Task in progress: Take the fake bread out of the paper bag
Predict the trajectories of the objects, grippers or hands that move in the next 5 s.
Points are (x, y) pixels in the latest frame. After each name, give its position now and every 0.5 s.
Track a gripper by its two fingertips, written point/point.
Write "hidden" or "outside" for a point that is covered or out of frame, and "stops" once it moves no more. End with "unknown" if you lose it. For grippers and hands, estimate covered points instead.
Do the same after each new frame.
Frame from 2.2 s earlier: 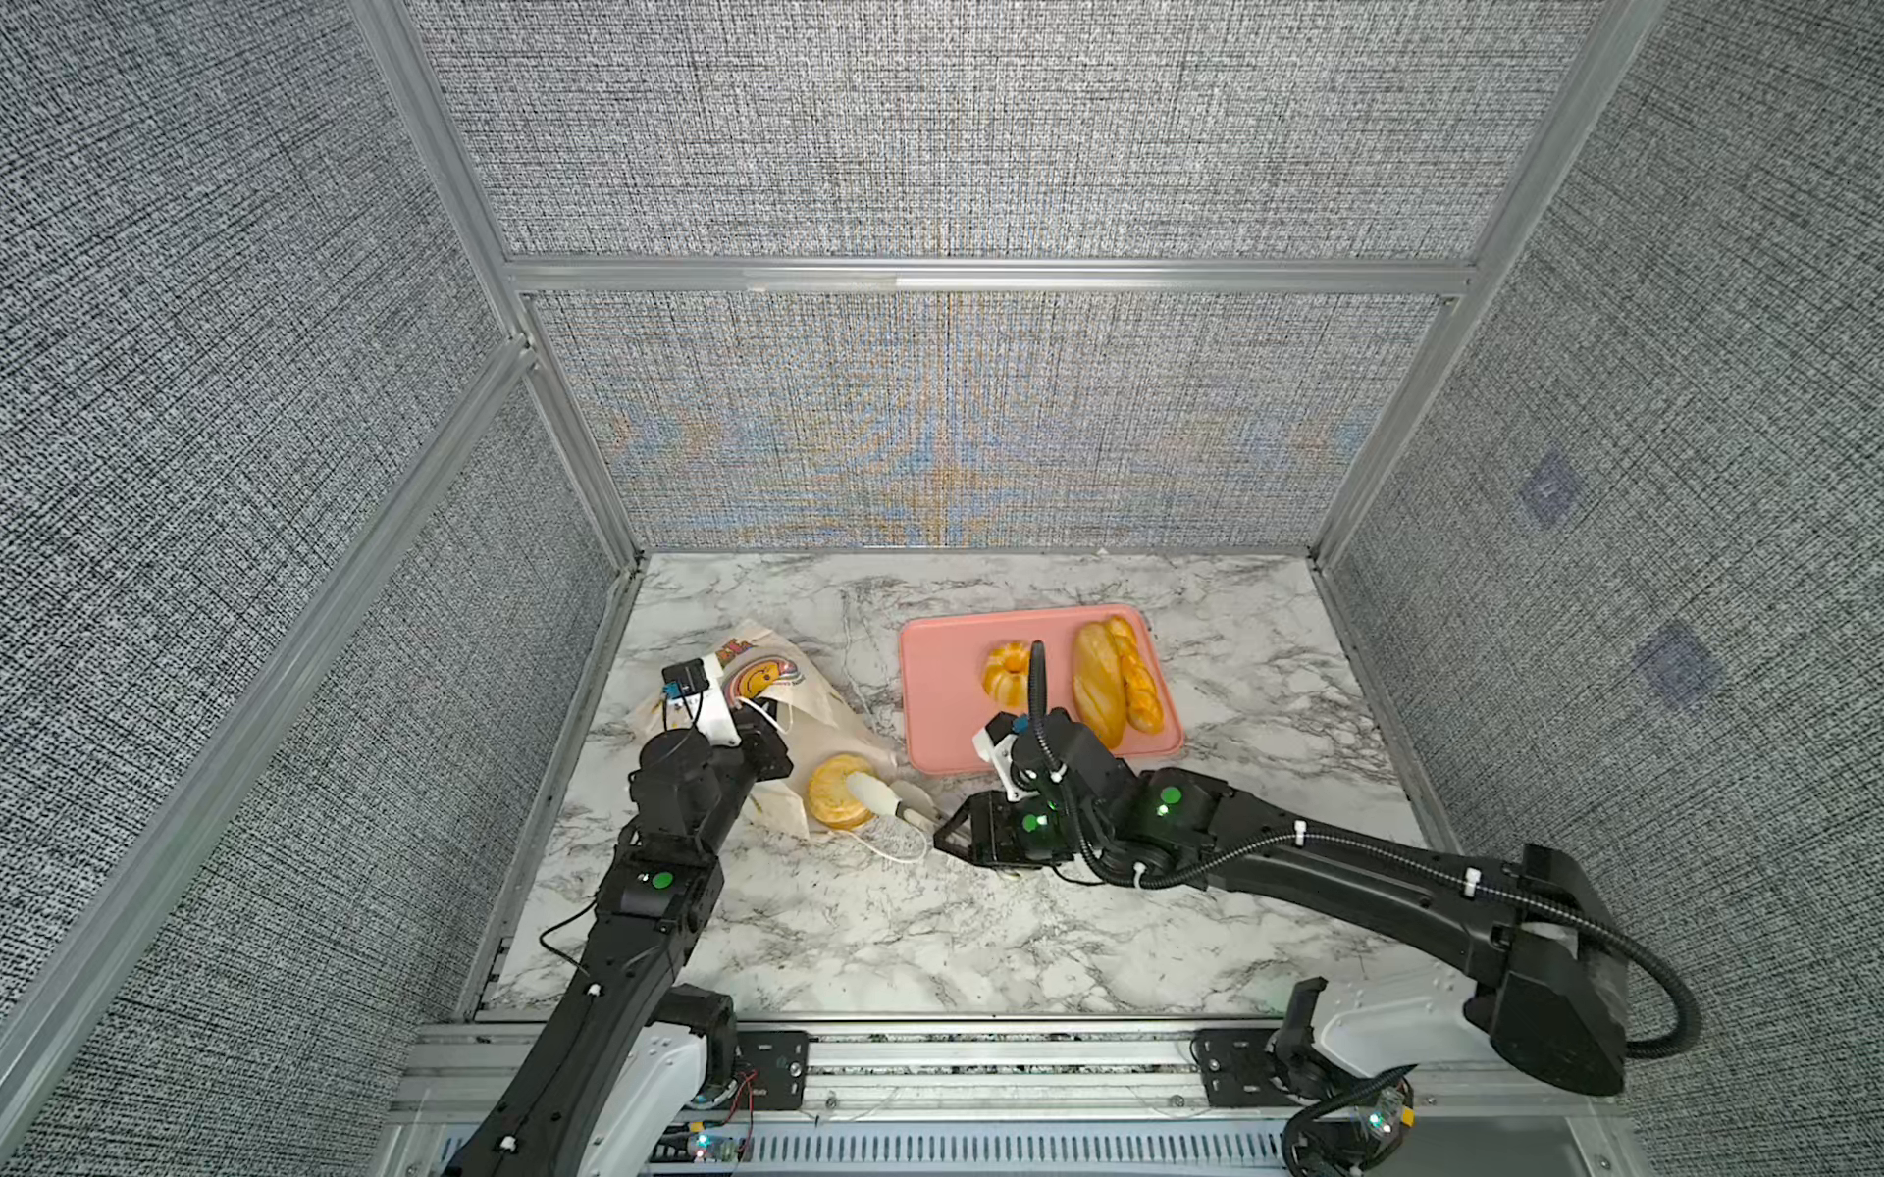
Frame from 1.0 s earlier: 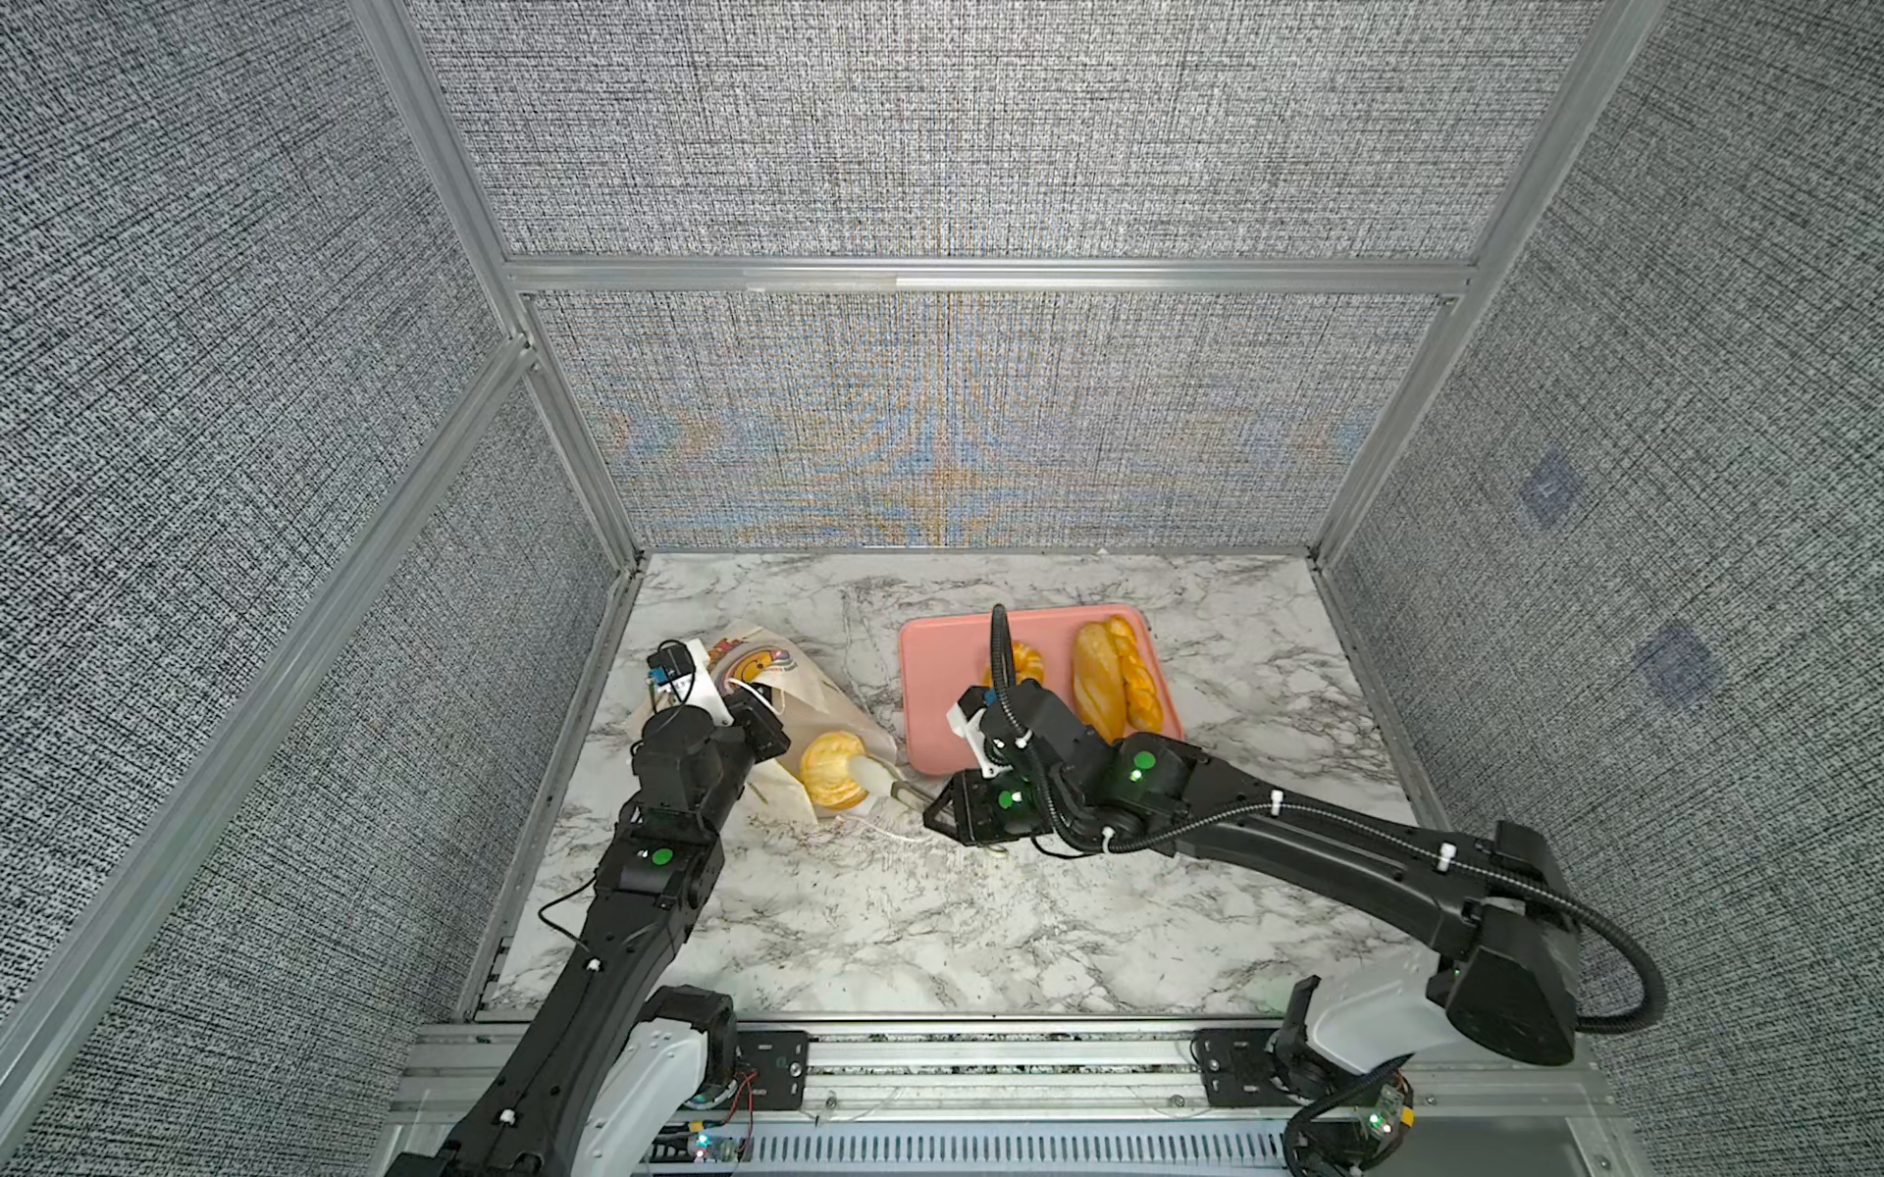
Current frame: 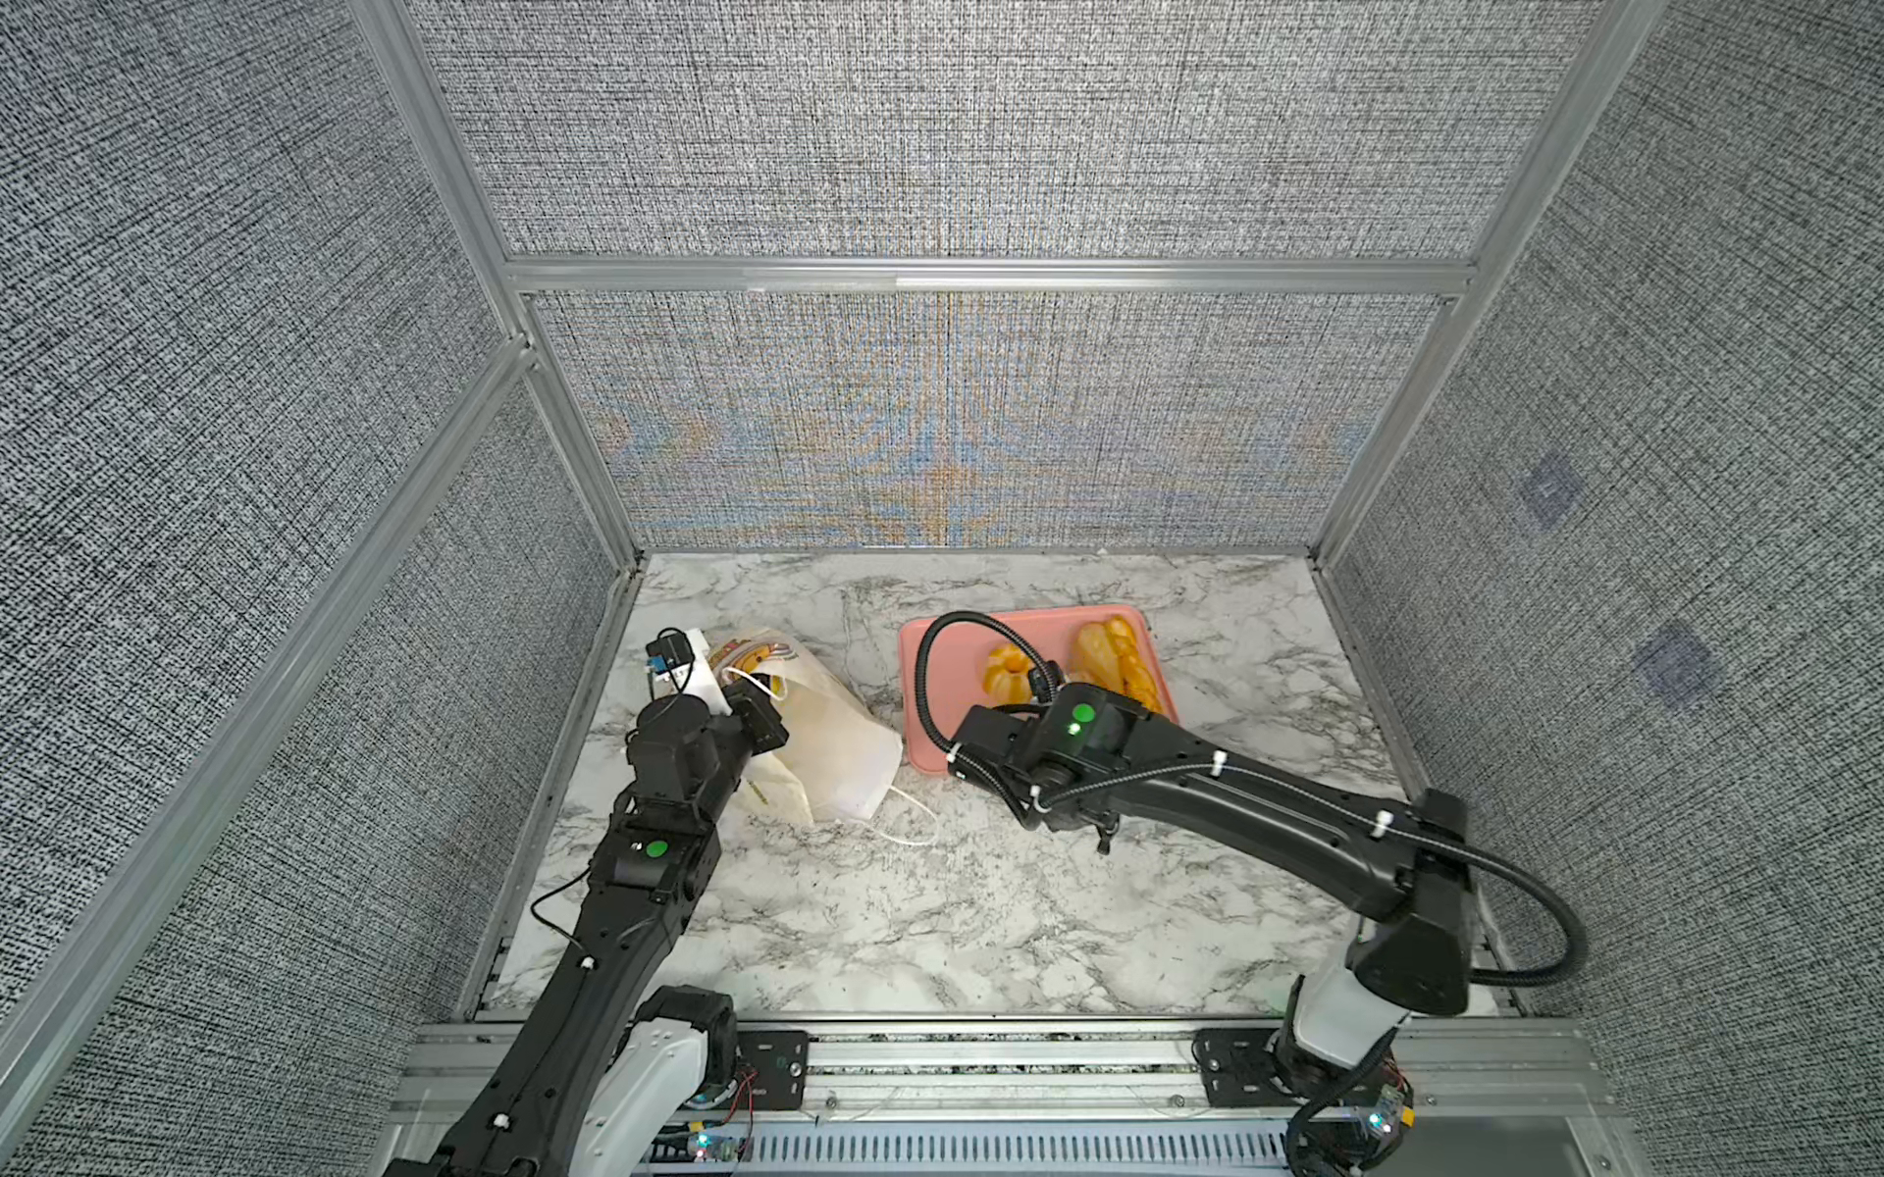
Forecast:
robot's left gripper: (763, 672)/(764, 672) (755, 681)/(757, 680) (748, 686)/(749, 685) (749, 689)/(751, 689) (755, 694)/(757, 694) (770, 716)/(772, 716) (779, 730)/(781, 730) (794, 734)/(795, 734) (796, 736)/(797, 736) (790, 726)/(792, 727) (790, 714)/(792, 714)
robot's right gripper: (1095, 773)/(1111, 767) (1050, 768)/(1063, 760) (1015, 778)/(1032, 767) (1011, 773)/(1040, 763) (1006, 783)/(1031, 779) (943, 861)/(961, 859) (875, 854)/(891, 857) (842, 798)/(858, 805) (835, 792)/(851, 801) (814, 773)/(828, 783) (803, 781)/(817, 790)

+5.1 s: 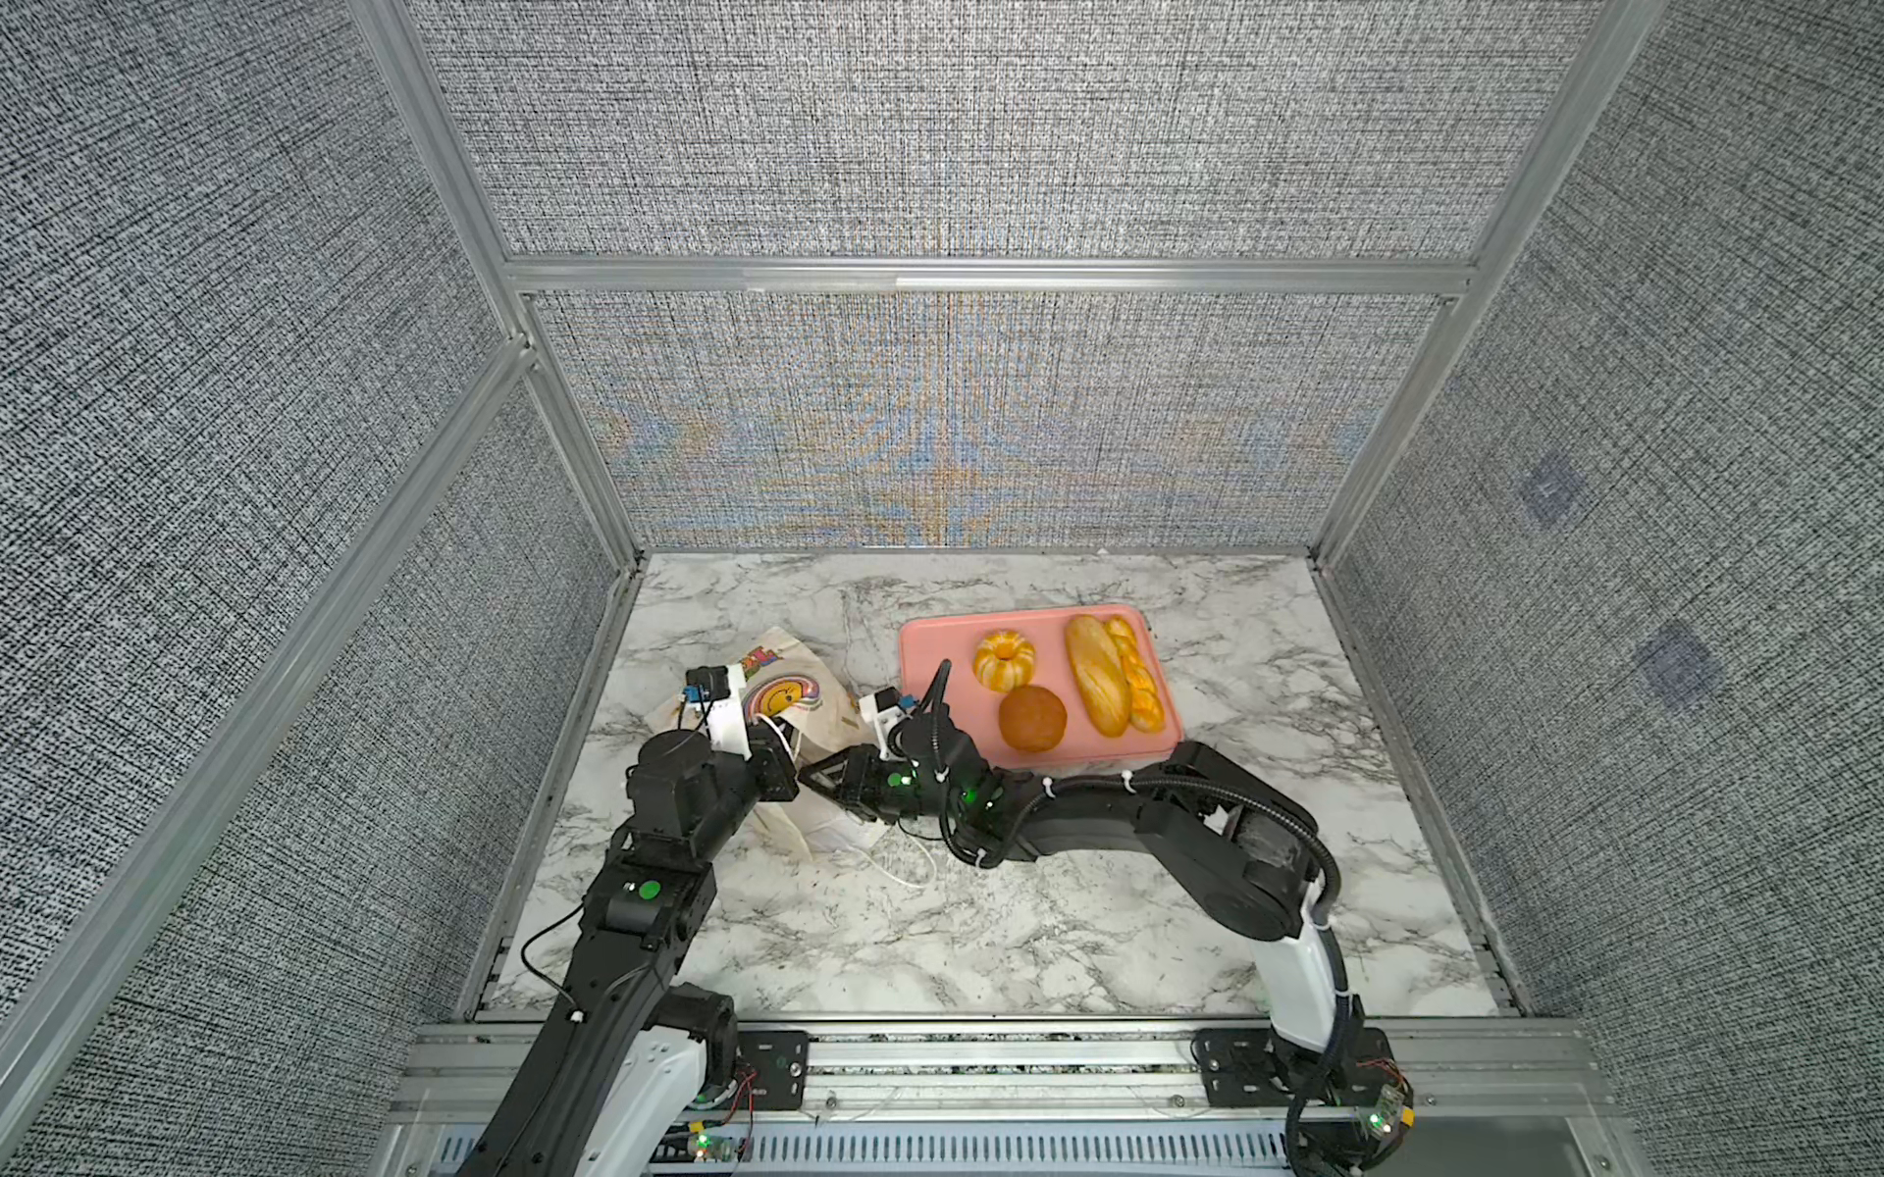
paper bag: (783, 744) (774, 736) (777, 739) (783, 739) (781, 737) (775, 745) (765, 762) (759, 766) stops
yellow croissant: hidden hidden (818, 774) (859, 777) (898, 765) (929, 739) (954, 700) (956, 697) (954, 694) hidden hidden
robot's left gripper: (790, 716)/(792, 716) (780, 705)/(782, 705) (770, 691)/(771, 691) (781, 696)/(783, 695) (762, 675)/(764, 674) (762, 695)/(764, 694) (758, 722)/(760, 721) (758, 726)/(760, 726) (754, 733)/(755, 732) (749, 747)/(751, 747) (750, 752)/(751, 751)
robot's right gripper: (802, 774)/(813, 781) (838, 789)/(847, 793) (904, 849)/(915, 849) (952, 849)/(964, 847) (988, 910)/(999, 905) (1044, 783)/(1057, 784) (1006, 756)/(1019, 755) (1019, 747)/(1043, 746) (985, 727)/(1011, 723) (954, 726)/(981, 715) (953, 741)/(976, 727)

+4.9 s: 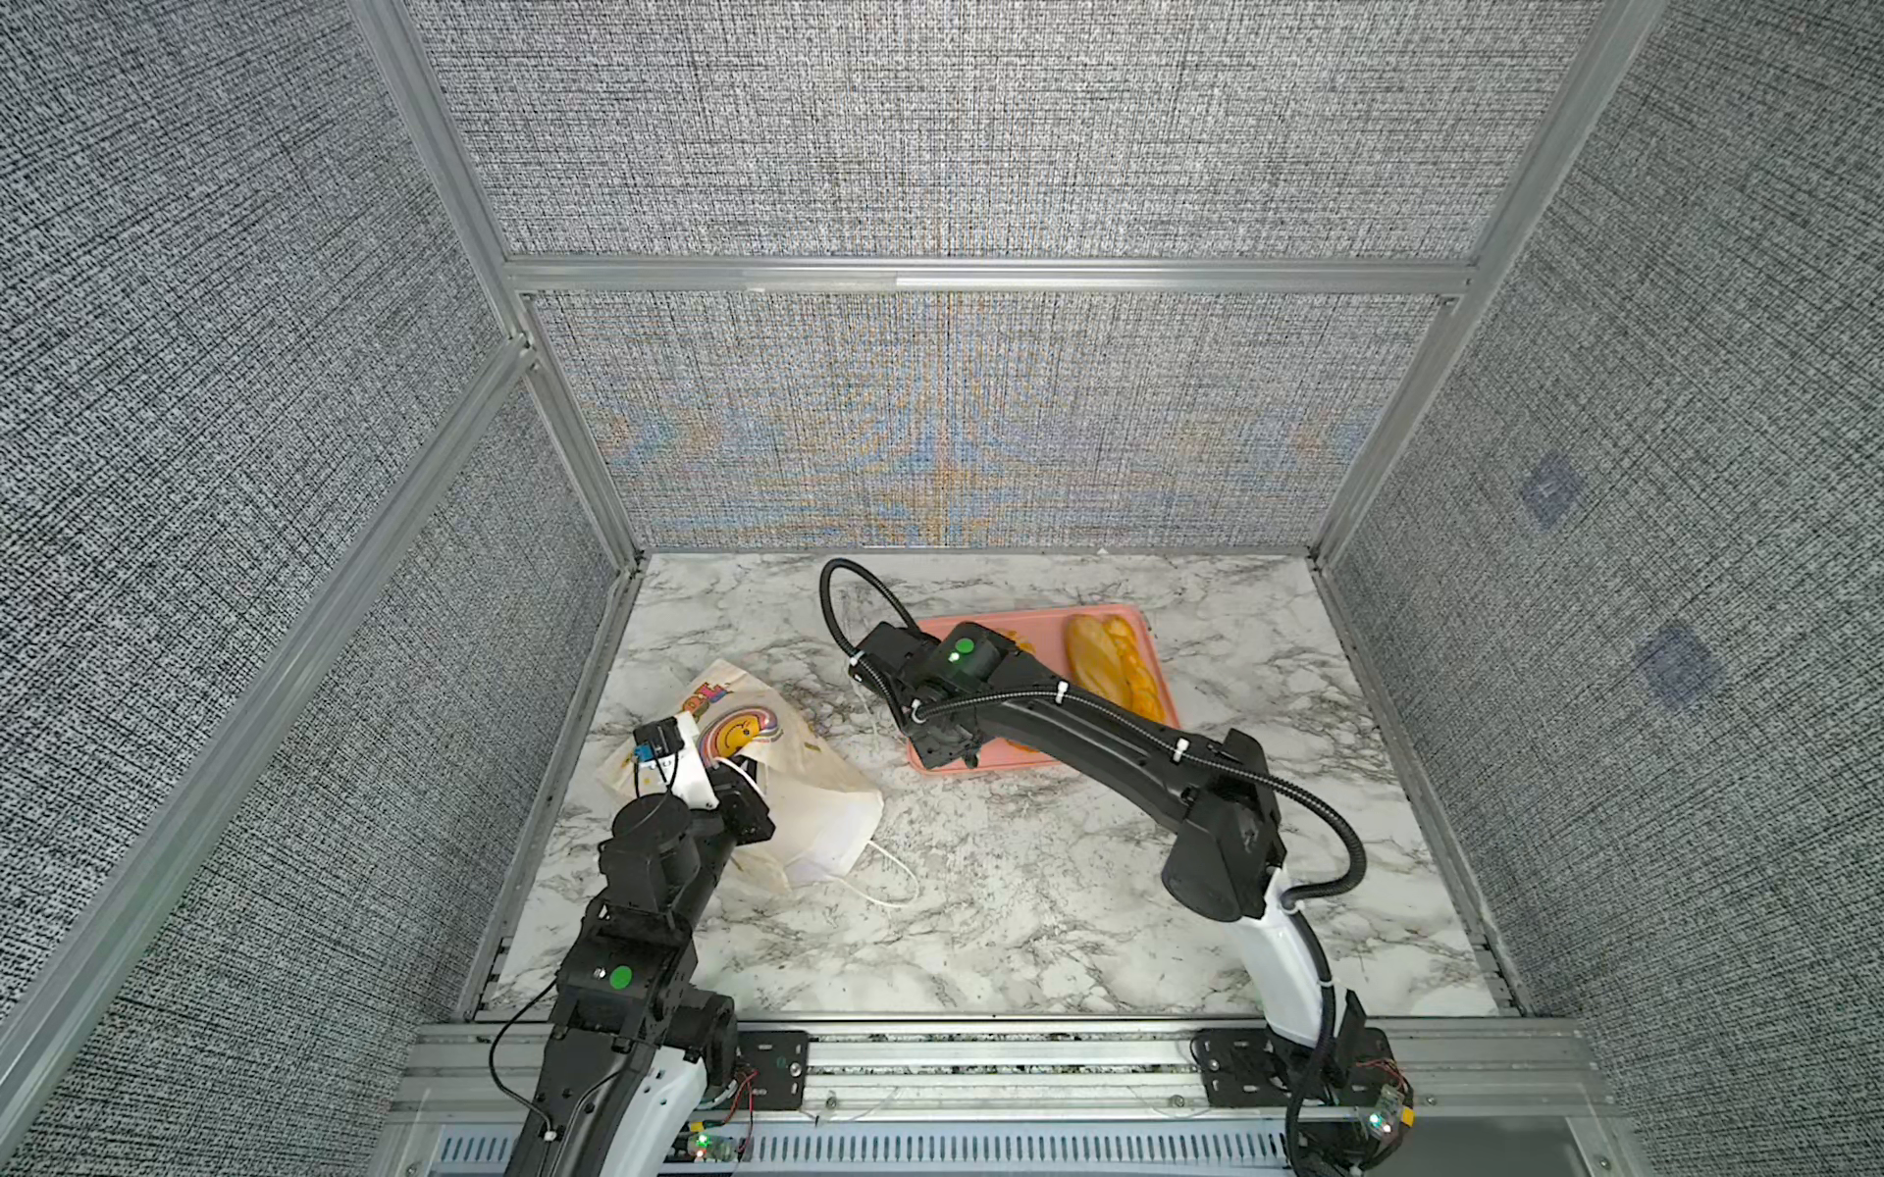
paper bag: (751, 777) (751, 777) (751, 777) (751, 774) (751, 771) (751, 771) (752, 771) (767, 765) (775, 753) stops
yellow croissant: hidden hidden (930, 700) (941, 700) (960, 697) stops
robot's left gripper: (749, 752)/(751, 751) (751, 752)/(753, 752) (749, 751)/(751, 750) (750, 748)/(752, 748) (752, 749)/(754, 749) (756, 751)/(757, 750) (757, 751)/(759, 751) (775, 742)/(777, 742) (792, 739)/(793, 739) stops
robot's right gripper: (950, 735)/(974, 721) (974, 740)/(981, 736) (973, 768)/(984, 768) (977, 771)/(986, 774) (999, 771)/(1022, 775) (1011, 758)/(1039, 761) (1033, 735)/(1049, 736) (982, 796)/(998, 793) (919, 878)/(932, 874) (839, 848)/(857, 846) (835, 798)/(858, 799)

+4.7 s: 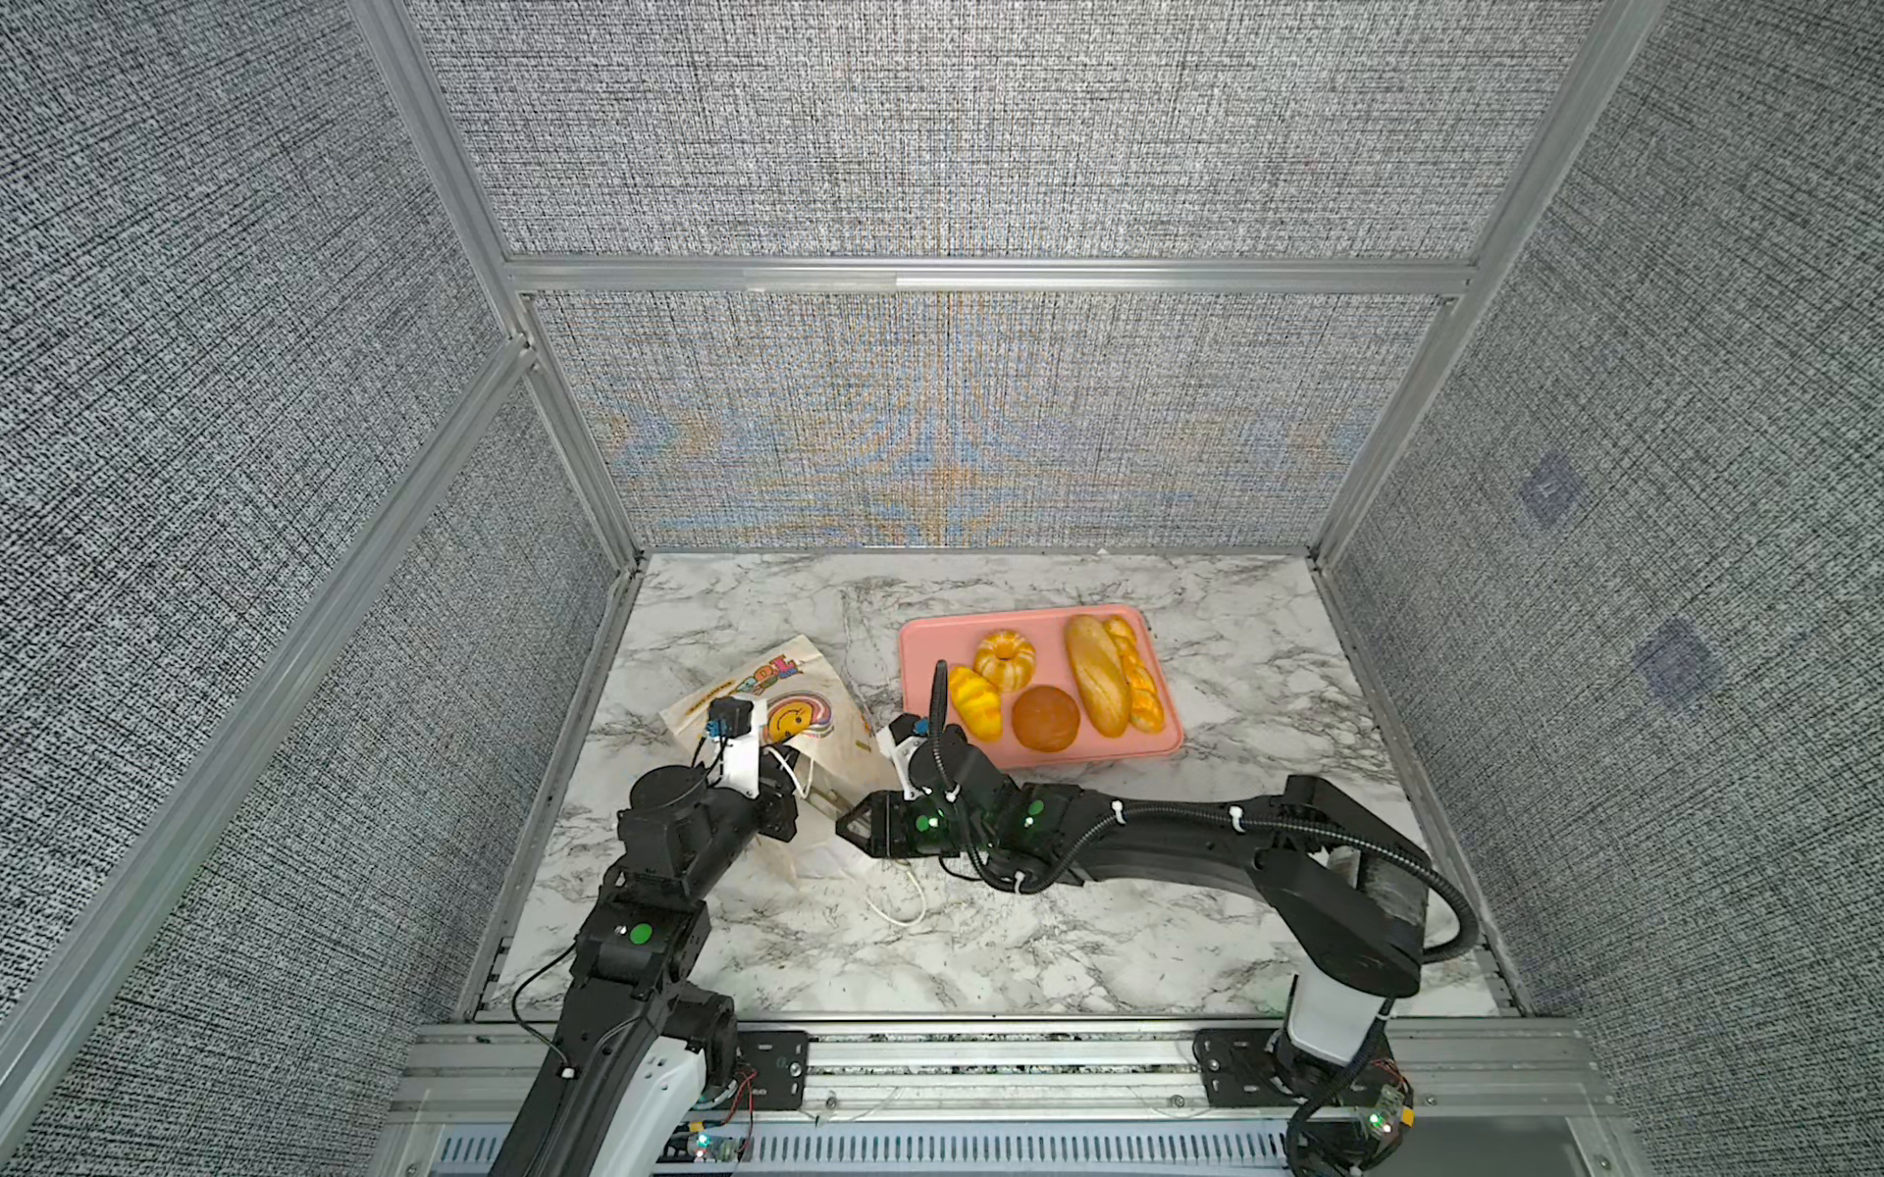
paper bag: (783, 753) (783, 753) (781, 753) (769, 753) (752, 753) (738, 754) (716, 761) (706, 776) (697, 784) stops
yellow ring donut: hidden hidden hidden hidden hidden (844, 747) (917, 705) (949, 692) (969, 691) (964, 693) (939, 707)
robot's left gripper: (798, 742)/(800, 742) (798, 742)/(800, 742) (797, 742)/(799, 742) (790, 739)/(792, 739) (755, 707)/(757, 707) (730, 701)/(732, 700) (723, 708)/(725, 707) (711, 738)/(713, 737) (718, 751)/(720, 750) stops
robot's right gripper: (838, 827)/(859, 827) (833, 802)/(856, 803) (831, 813)/(853, 817) (822, 812)/(834, 814) (851, 840)/(865, 837) (916, 831)/(931, 824) (998, 782)/(1014, 774) (981, 762)/(992, 751) (1009, 757)/(1020, 746) (991, 761)/(999, 749) (963, 786)/(973, 774)

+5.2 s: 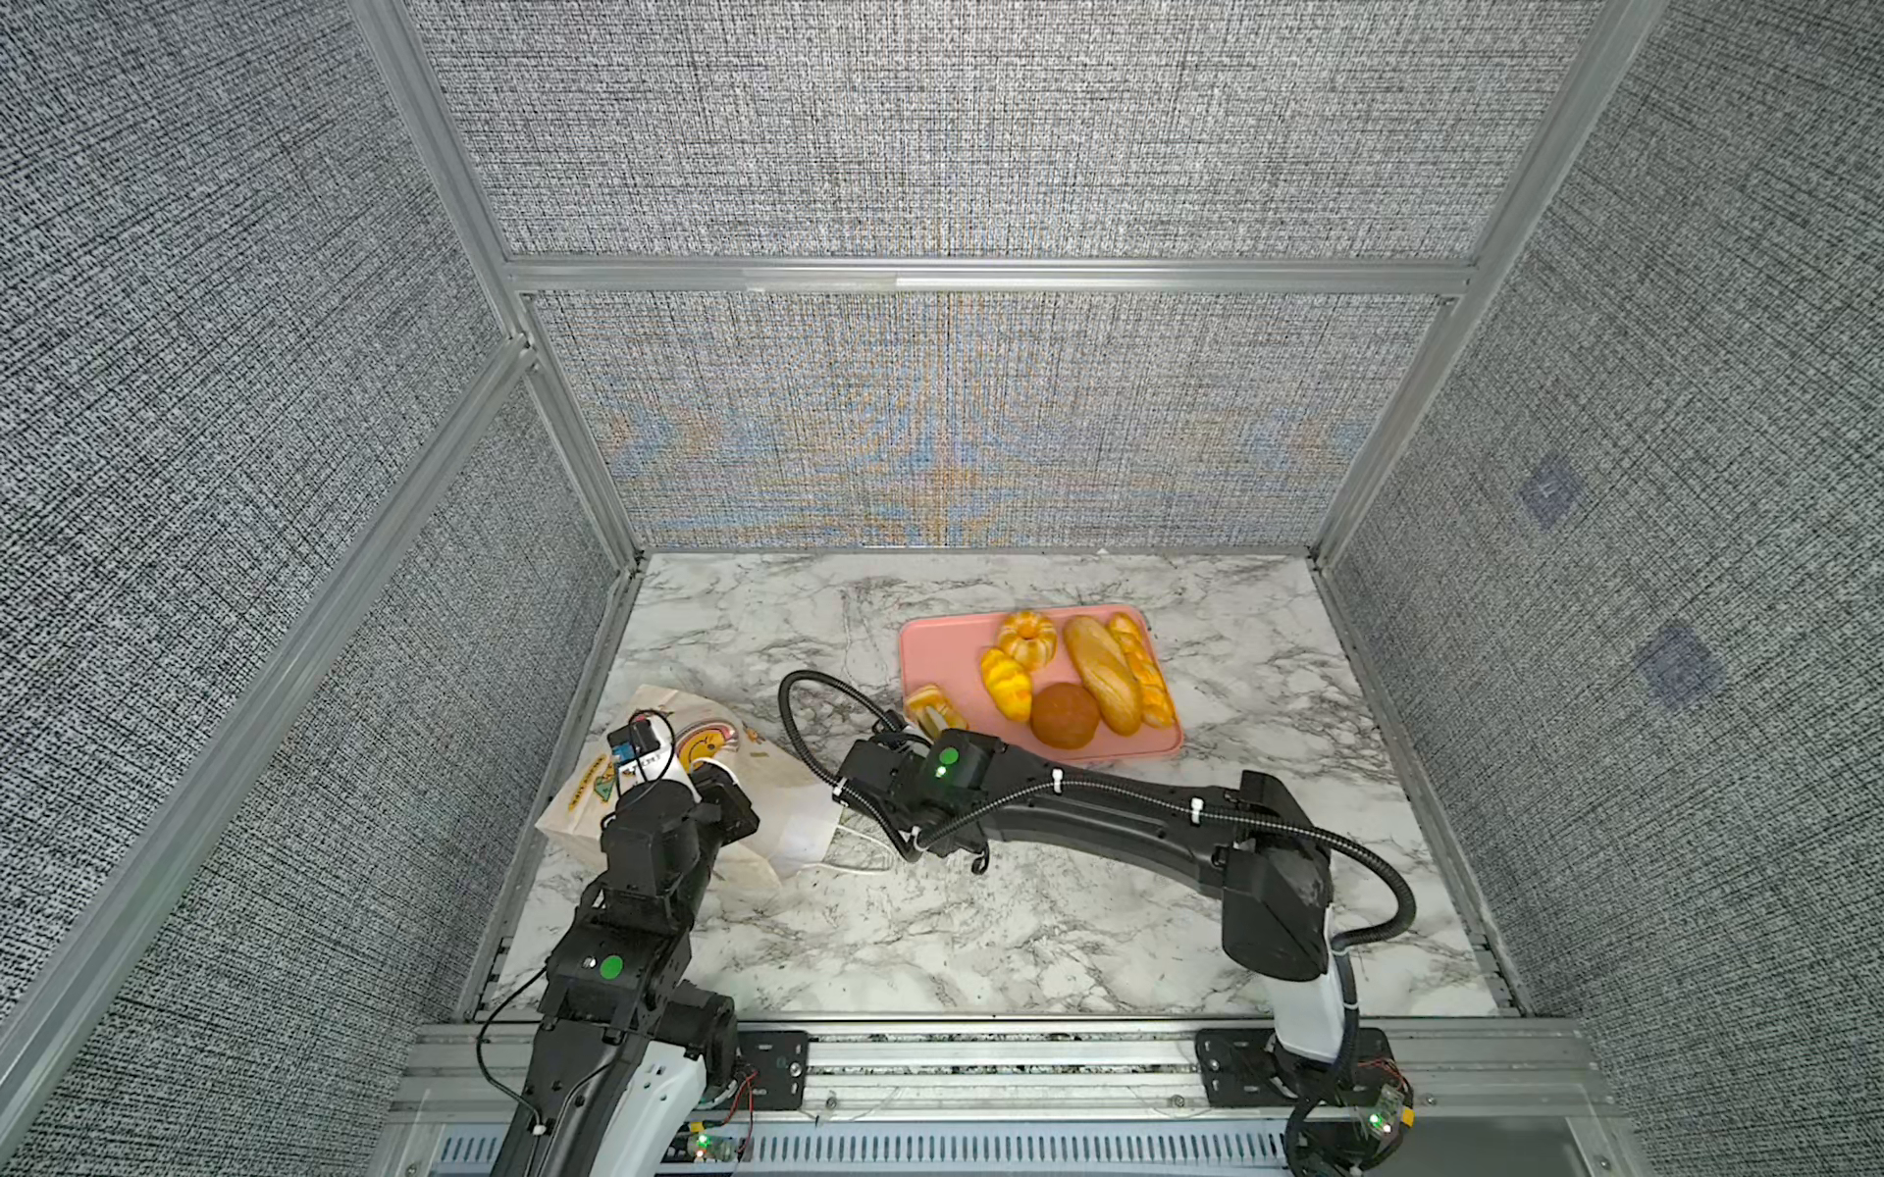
yellow ring donut: (930, 712) (942, 700) (946, 698) (931, 712) (955, 690) (970, 691) stops
robot's right gripper: (959, 795)/(973, 781) (986, 809)/(1001, 798) (1031, 789)/(1046, 782) (991, 803)/(1005, 795) (1042, 773)/(1057, 767) (1033, 781)/(1054, 775) (1050, 783)/(1072, 782) (1061, 738)/(1078, 741) (1057, 716)/(1072, 719) stops

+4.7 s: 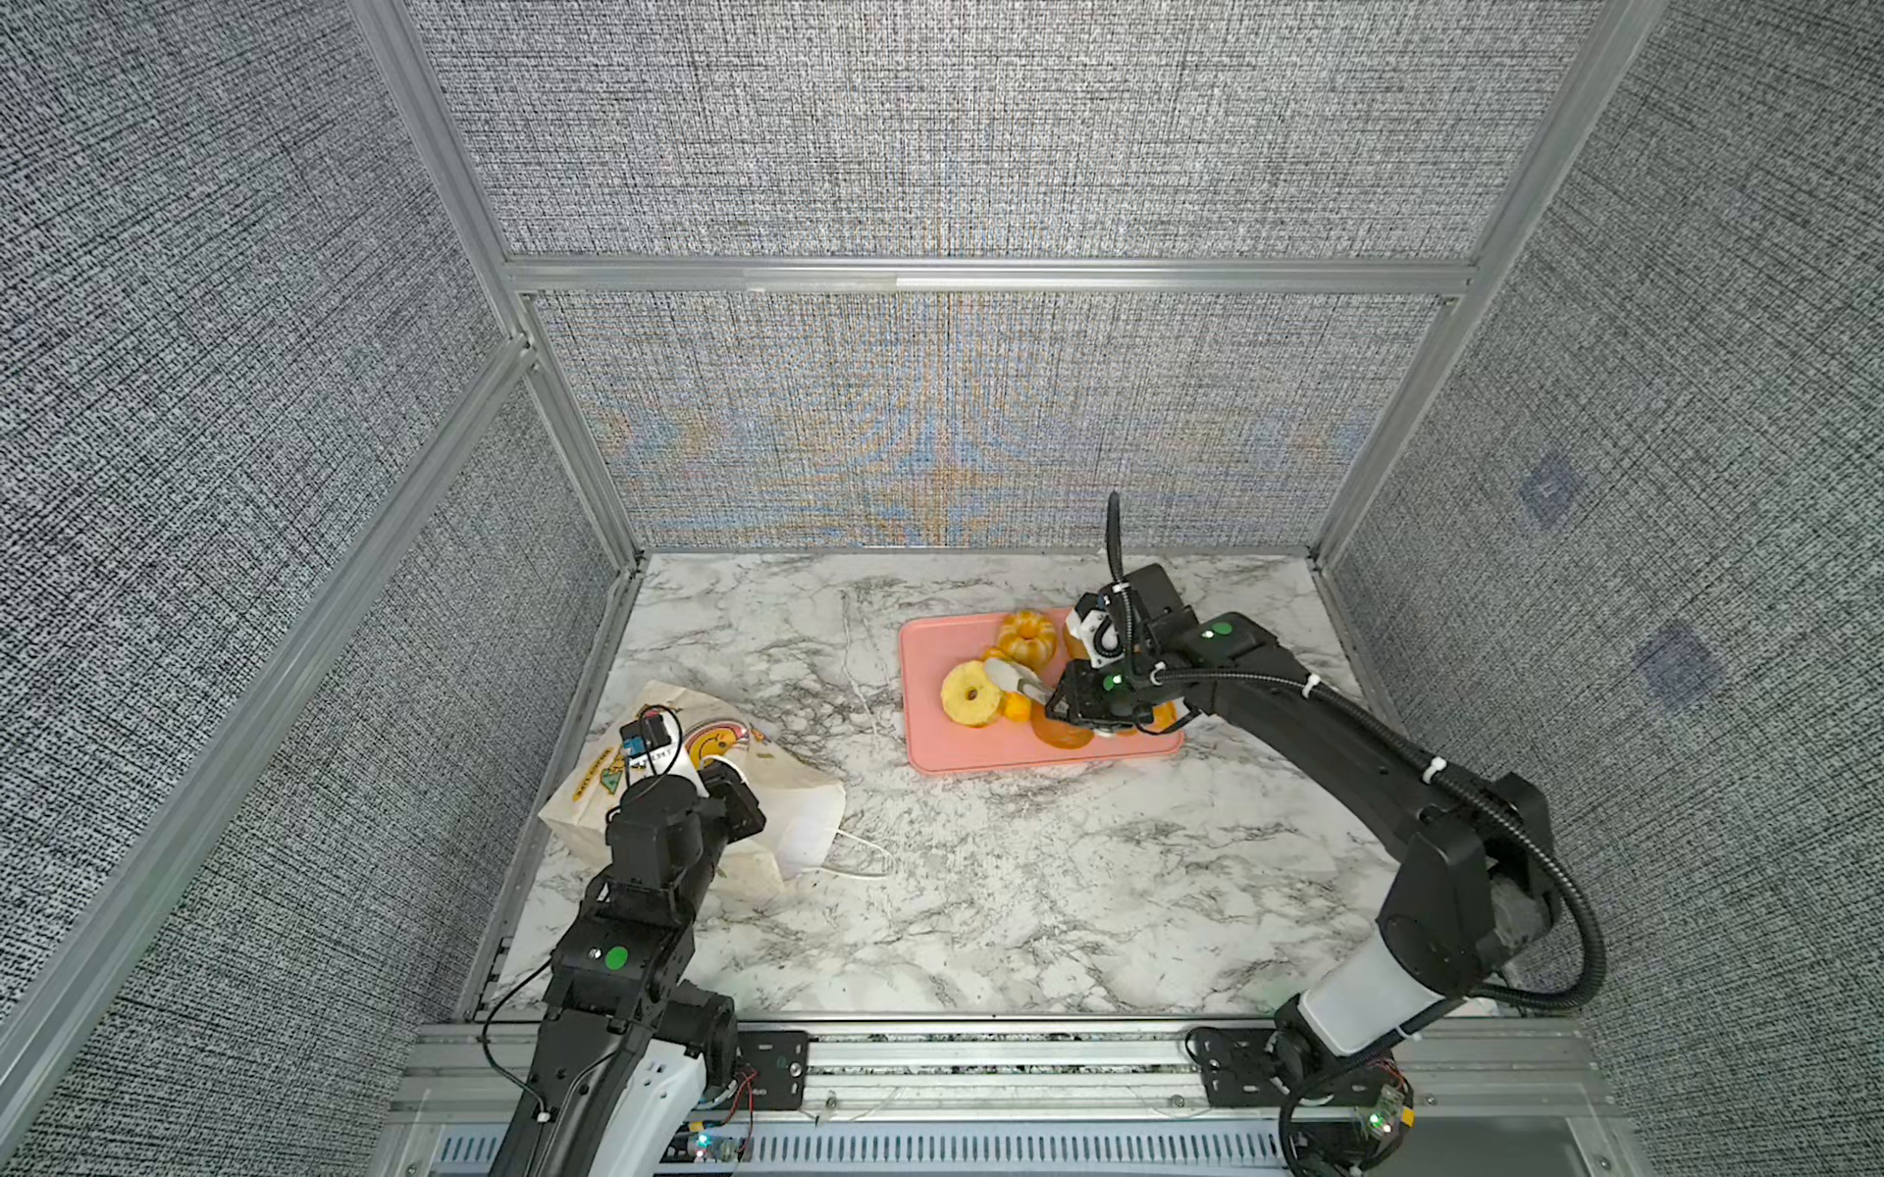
yellow ring donut: (971, 691) (969, 691) (960, 694) (948, 689) (958, 671) (941, 683) (945, 704) (948, 713) (938, 725) (935, 734) (930, 718)
robot's right gripper: (1049, 711)/(1067, 713) (1041, 711)/(1062, 710) (1029, 717)/(1047, 714) (1015, 711)/(1028, 705) (1015, 710)/(1022, 699) (967, 748)/(971, 736) (1010, 804)/(1014, 793) (1009, 818)/(1015, 803) (1008, 824)/(1020, 802) (1018, 836)/(1032, 816) (1032, 785)/(1045, 776)

